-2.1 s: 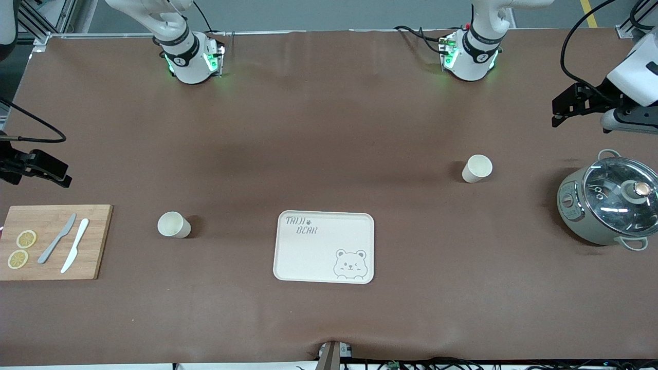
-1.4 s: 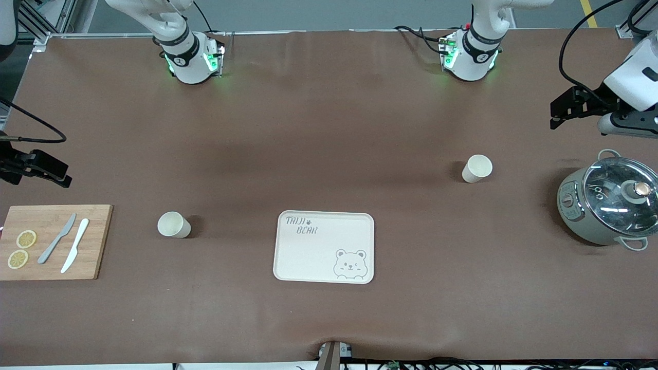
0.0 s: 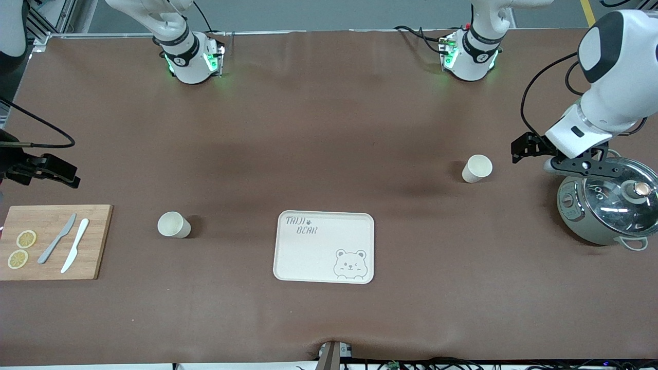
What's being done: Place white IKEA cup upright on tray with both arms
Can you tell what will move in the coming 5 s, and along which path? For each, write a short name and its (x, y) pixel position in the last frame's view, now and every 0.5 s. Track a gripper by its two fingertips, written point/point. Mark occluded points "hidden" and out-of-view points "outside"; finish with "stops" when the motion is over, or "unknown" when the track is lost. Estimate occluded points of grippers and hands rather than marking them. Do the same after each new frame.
white cup: (477, 169) (477, 169) (477, 169) (477, 169) (477, 169) (477, 169) (478, 169) (473, 173) (462, 180) (449, 189) (411, 205)
robot's left gripper: (515, 161)/(552, 166) (500, 168)/(534, 173) (487, 168)/(517, 172) (482, 168)/(510, 172) (478, 176)/(505, 180) (476, 174)/(502, 177) (478, 175)/(498, 177) (488, 178)/(489, 178) (487, 183)/(488, 183) (457, 192)/(459, 192) (419, 207)/(421, 207)
robot's right gripper: (32, 181)/(76, 184) (50, 192)/(91, 194) (60, 186)/(97, 189) (80, 201)/(114, 204) (97, 218)/(129, 221) (110, 229)/(140, 230) (120, 233)/(149, 234) (124, 233)/(153, 235) (130, 230)/(158, 231) (138, 219)/(166, 220) (139, 218)/(166, 219)

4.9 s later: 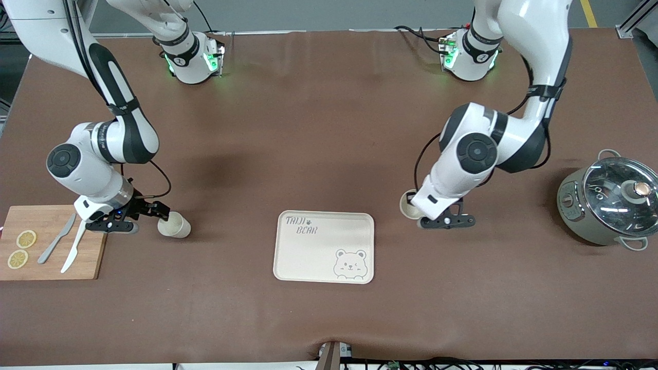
white cup: (413, 205) (388, 211) (364, 211) (351, 215) (351, 220) (355, 228) (356, 230) stops
robot's left gripper: (423, 206)/(424, 206) (397, 212)/(399, 211) (371, 213)/(373, 213) (358, 217)/(360, 216) (357, 223)/(359, 222) (362, 231)/(363, 231) (364, 233)/(365, 233) (364, 235)/(365, 234) (365, 237)/(366, 236) (362, 237)/(369, 236) (355, 237)/(378, 235)
robot's right gripper: (139, 218)/(166, 218) (138, 220)/(165, 221) (141, 225)/(168, 226) (142, 226)/(169, 227) (145, 227)/(172, 228) (147, 229)/(174, 229) (152, 228)/(178, 229) (156, 229)/(176, 229) (163, 230)/(171, 230) stops

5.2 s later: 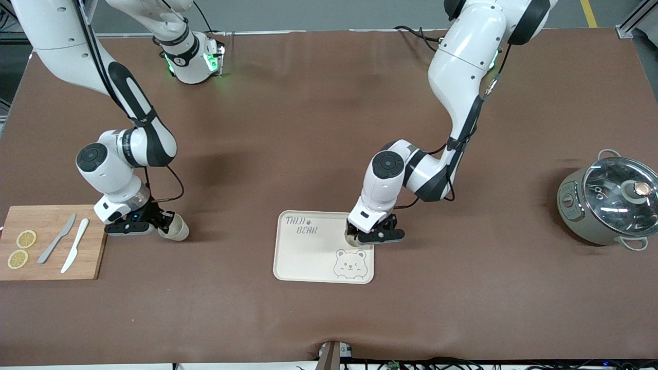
white cup: (173, 227) (165, 224) (184, 229) (229, 231) (256, 235) (278, 240) (291, 240) (298, 239) (303, 239) stops
robot's left gripper: (355, 237)/(378, 235) (354, 239)/(378, 236) (353, 240)/(378, 238) (360, 233)/(389, 230) (396, 220)/(429, 218) (459, 225)/(496, 227) (521, 230)/(560, 234) (524, 234)/(562, 238) (538, 214)/(578, 217) (560, 164)/(606, 168) (566, 147)/(613, 150)
robot's right gripper: (165, 231)/(167, 231) (157, 226)/(158, 226) (176, 231)/(177, 231) (220, 231)/(221, 232) (250, 234)/(251, 234) (274, 239)/(275, 239) (287, 240)/(288, 240) (293, 239)/(294, 240) (296, 240)/(297, 240) (290, 239)/(302, 243) (283, 237)/(308, 246)

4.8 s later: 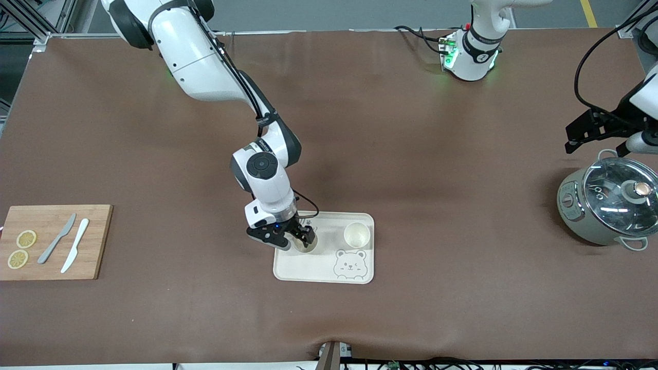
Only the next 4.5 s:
robot's left gripper: (568, 151)/(616, 154) (568, 143)/(615, 147) (569, 142)/(616, 146) (566, 131)/(612, 135) stops
robot's right gripper: (284, 237)/(307, 245) (281, 235)/(307, 244) (275, 229)/(302, 239) (246, 226)/(276, 236) (194, 217)/(227, 224) (141, 203)/(176, 208) (102, 197)/(138, 201) (73, 194)/(110, 197) (60, 188)/(97, 190) (54, 187)/(91, 188)

